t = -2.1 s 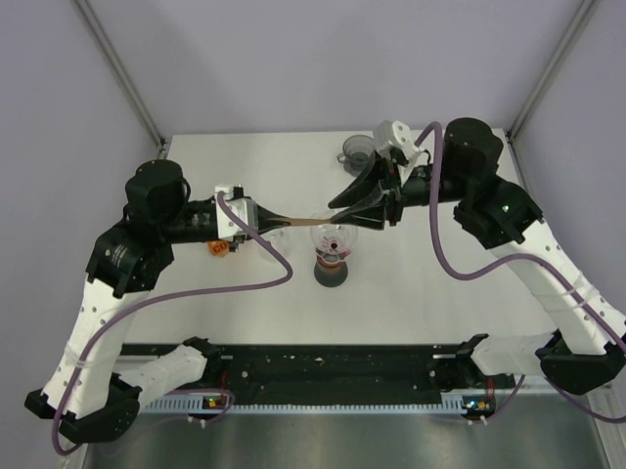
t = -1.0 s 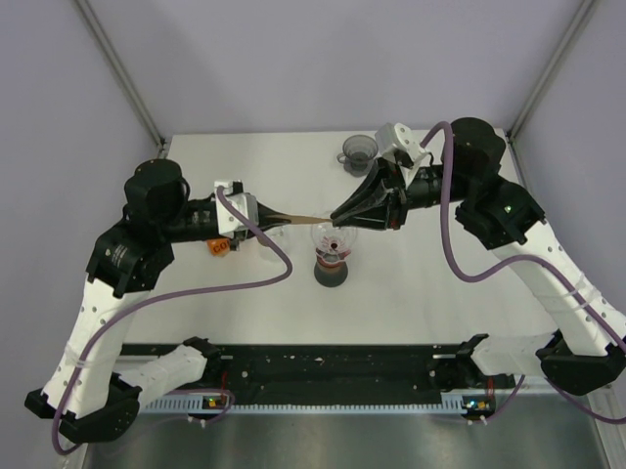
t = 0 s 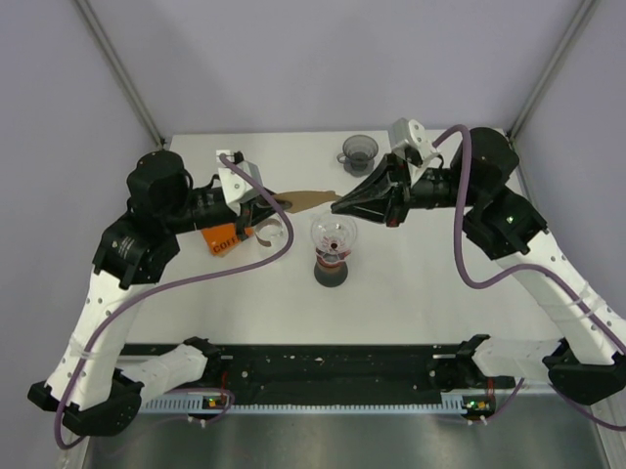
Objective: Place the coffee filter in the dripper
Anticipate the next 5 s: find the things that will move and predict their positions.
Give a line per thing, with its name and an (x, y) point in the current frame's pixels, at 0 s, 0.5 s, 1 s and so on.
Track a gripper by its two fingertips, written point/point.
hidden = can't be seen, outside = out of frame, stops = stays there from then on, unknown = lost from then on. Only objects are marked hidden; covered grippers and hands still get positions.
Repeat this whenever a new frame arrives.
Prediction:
brown paper coffee filter: (304, 200) (305, 198) (302, 201) (302, 201) (302, 200) (304, 199) (304, 202) (303, 203) (314, 208) (324, 230) (309, 230)
left gripper: (291, 202)/(290, 207) (291, 203)/(290, 207) (291, 203)/(290, 207) (291, 203)/(290, 207) (292, 202)/(291, 207) (292, 204)/(291, 208) (292, 205)/(291, 209) (292, 202)/(292, 212) (290, 190)/(298, 221) (292, 180)/(305, 201) (286, 196)/(290, 245)
right gripper: (331, 205)/(332, 211) (334, 186)/(332, 203) (335, 182)/(332, 202) (332, 196)/(332, 209) (330, 196)/(331, 205) (331, 188)/(330, 199) (334, 187)/(334, 201) (331, 195)/(332, 202) (341, 200)/(342, 204) (345, 221)/(346, 225) (334, 219)/(336, 224)

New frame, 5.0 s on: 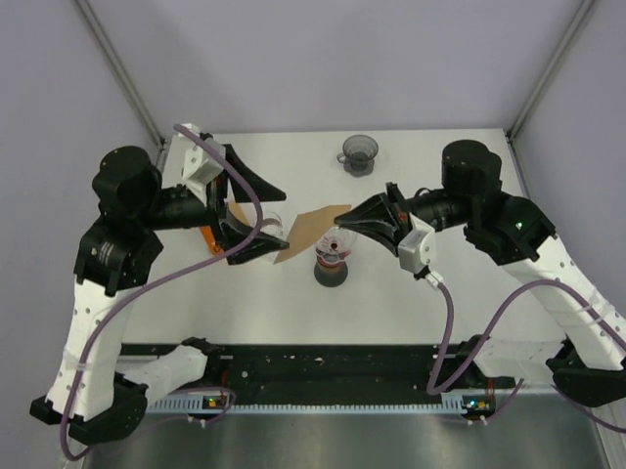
brown paper coffee filter: (309, 230) (307, 251) (309, 248) (305, 237) (296, 223) (294, 221) (283, 191) (283, 188) (285, 188) (285, 189) (280, 195)
left gripper: (286, 196)/(290, 245) (317, 193)/(314, 227) (328, 212)/(319, 239) (325, 213)/(320, 237) (315, 217)/(318, 232) (310, 216)/(313, 222) (294, 187)/(294, 191) (295, 186)/(294, 190) (296, 187)/(296, 191) (296, 188)/(298, 193) (295, 178)/(302, 201)
right gripper: (334, 219)/(335, 224) (324, 237)/(326, 242) (325, 236)/(327, 239) (323, 225)/(325, 229) (319, 207)/(320, 213) (323, 197)/(325, 212) (337, 151)/(323, 191) (311, 177)/(307, 193) (305, 176)/(302, 188) (304, 176)/(304, 182) (304, 174)/(304, 179)

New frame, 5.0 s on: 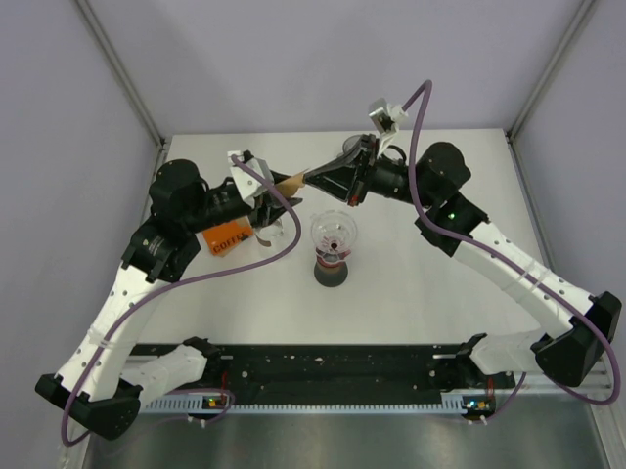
brown paper coffee filter: (284, 191) (218, 248) (214, 281) (214, 281) (214, 281) (216, 287) (216, 293) (219, 266) (231, 245) (235, 252) (246, 248)
left gripper: (295, 179)/(302, 200) (286, 167)/(303, 205) (232, 174)/(237, 195) (222, 208)/(222, 235) (213, 242)/(208, 276) (211, 263)/(209, 284) (208, 276)/(207, 283) (210, 255)/(206, 260) (216, 238)/(214, 242) (227, 241)/(225, 245) (231, 239)/(229, 243)
right gripper: (303, 175)/(303, 180) (314, 162)/(312, 168) (330, 167)/(328, 172) (341, 170)/(337, 177) (351, 174)/(346, 183) (354, 173)/(348, 181) (362, 170)/(355, 179) (346, 177)/(336, 192) (276, 203)/(266, 233) (255, 223)/(252, 262) (262, 221)/(258, 263)

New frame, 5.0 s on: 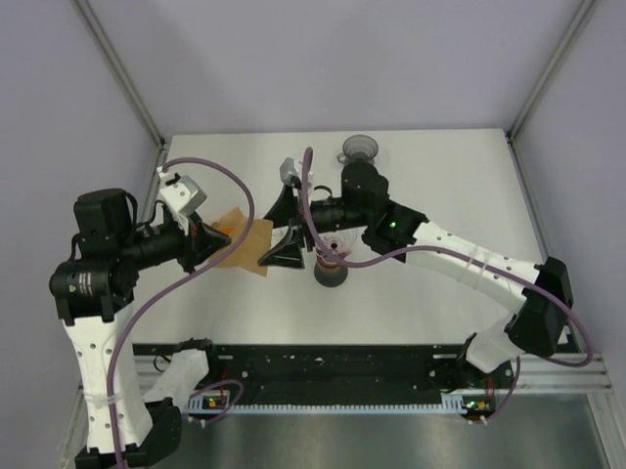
brown paper coffee filter: (246, 247) (253, 241) (265, 246) (276, 252) (276, 252) (275, 252) (273, 252) (272, 251) (274, 252) (279, 255) (280, 255)
left gripper: (231, 238)/(229, 242) (226, 235)/(241, 255) (237, 219)/(251, 240) (252, 208)/(259, 225) (260, 229)/(265, 244) (264, 231)/(266, 241) (266, 228)/(267, 234) (267, 224)/(266, 228) (266, 224)/(265, 229) (258, 205)/(262, 229) (267, 229)/(267, 246)
right gripper: (262, 221)/(258, 263) (255, 235)/(254, 244) (269, 241)/(268, 245) (282, 244)/(281, 248) (282, 244)/(281, 248) (281, 244)/(280, 248) (281, 244)/(280, 248) (282, 244)/(281, 248) (281, 246)/(280, 250) (285, 248)/(284, 252) (287, 247)/(286, 251)

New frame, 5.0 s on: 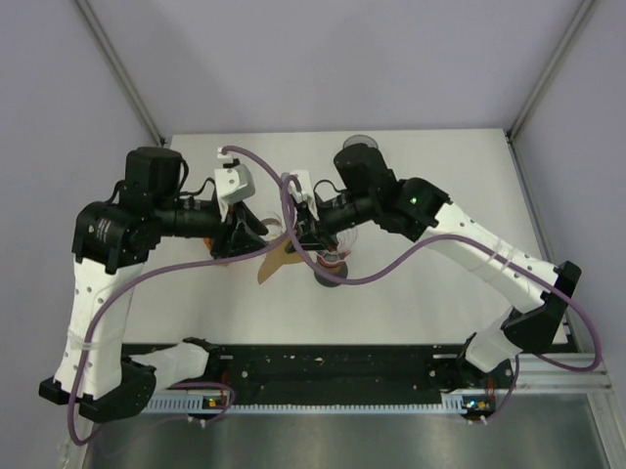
brown paper coffee filter: (280, 255) (280, 255) (280, 255) (279, 254) (280, 255) (287, 248) (294, 227) (292, 215) (292, 208) (293, 212) (289, 225)
left gripper: (268, 231)/(267, 247) (268, 239)/(269, 252) (269, 235)/(270, 244) (270, 237)/(269, 241) (271, 235)/(271, 243) (269, 224)/(275, 243) (265, 208)/(277, 241) (263, 203)/(277, 244) (265, 209)/(274, 236) (270, 221)/(269, 225) (265, 227)/(264, 231)
right gripper: (287, 247)/(286, 251) (287, 248)/(286, 252) (287, 248)/(286, 251) (287, 249)/(286, 252) (287, 249)/(286, 253) (293, 242)/(292, 246) (300, 223)/(299, 227) (297, 212)/(296, 215) (294, 204)/(294, 208) (298, 200)/(296, 221) (299, 202)/(298, 233)

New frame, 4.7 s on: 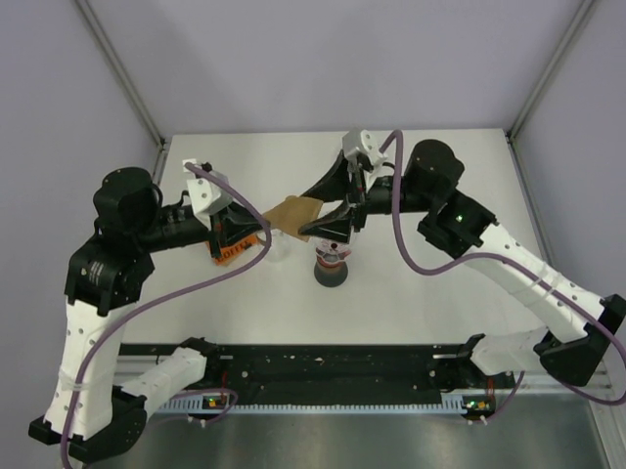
brown paper coffee filter: (293, 216) (284, 233) (280, 242) (281, 242) (281, 242) (281, 242) (280, 242) (280, 241) (280, 242) (271, 232) (273, 233)
left gripper: (270, 222)/(269, 226) (261, 232)/(260, 236) (256, 238)/(255, 242) stops
right gripper: (302, 195)/(298, 232) (297, 207)/(298, 234) (290, 215)/(294, 232) (285, 220)/(288, 229) (283, 224)/(287, 229) (283, 224)/(287, 230) (284, 225)/(288, 231) (285, 225)/(289, 231) (285, 225)/(289, 231) (284, 218)/(286, 222) (285, 216)/(287, 220)

